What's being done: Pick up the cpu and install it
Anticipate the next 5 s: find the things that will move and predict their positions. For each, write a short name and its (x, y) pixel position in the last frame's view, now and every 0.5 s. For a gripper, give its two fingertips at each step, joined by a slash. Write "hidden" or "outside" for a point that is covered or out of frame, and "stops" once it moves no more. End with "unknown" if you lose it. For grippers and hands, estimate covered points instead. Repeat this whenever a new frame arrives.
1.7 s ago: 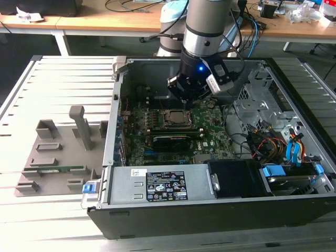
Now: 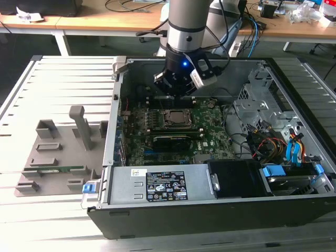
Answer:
metal CPU socket lever: (161, 104) (161, 104) (161, 104) (161, 104) (161, 104) (161, 104) (161, 104) (161, 104) (162, 104) (165, 104) (168, 104)
gripper: (175, 107)/(175, 107) (174, 105)/(174, 105) (173, 103)/(173, 103) (171, 99)/(171, 99) (169, 102)/(169, 102) (160, 103)/(160, 103) (154, 102)/(154, 102) (152, 99)/(152, 99) (157, 98)/(157, 98) (163, 98)/(162, 98) (165, 98)/(165, 98)

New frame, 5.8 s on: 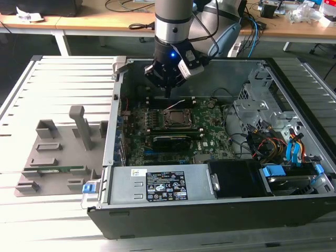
gripper: (167, 99)/(167, 99) (168, 100)/(168, 100) (168, 103)/(168, 103) (169, 105)/(169, 105) (171, 106)/(170, 106) (173, 107)/(173, 107) (175, 108)/(175, 108) (178, 109)/(178, 109) (179, 110)/(179, 110) (182, 110)/(181, 110) (182, 108)/(182, 108)

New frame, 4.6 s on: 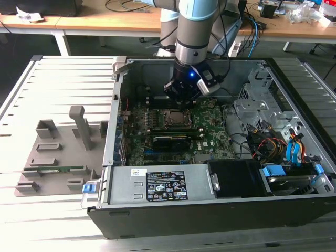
metal CPU socket lever: (193, 120) (192, 120) (191, 119) (190, 119) (189, 119) (188, 119) (187, 119) (186, 119) (184, 121) (181, 123) (180, 124)
gripper: (181, 110)/(181, 110) (182, 108)/(182, 108) (183, 117)/(183, 117) (184, 117)/(184, 117) (185, 111)/(185, 111) (185, 109)/(185, 109) (185, 110)/(185, 110) (187, 118)/(187, 118) (181, 123)/(181, 123) (177, 124)/(177, 124) (174, 126)/(174, 126)

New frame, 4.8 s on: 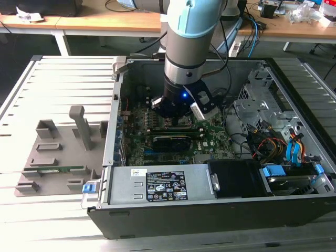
gripper: (175, 125)/(175, 125) (174, 127)/(174, 127) (173, 129)/(173, 129) (171, 130)/(171, 130) (168, 130)/(167, 130) (165, 131)/(165, 131) (163, 131)/(163, 131) (161, 128)/(161, 128) (161, 129)/(161, 129) (162, 127)/(162, 127) (169, 126)/(168, 126)

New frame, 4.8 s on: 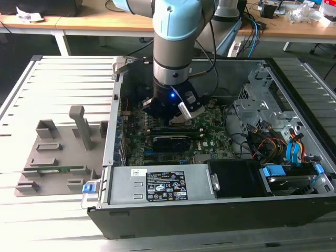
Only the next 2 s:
gripper: (165, 126)/(165, 126) (174, 124)/(174, 124) (179, 121)/(179, 121) (179, 117)/(179, 117) (180, 109)/(180, 109)

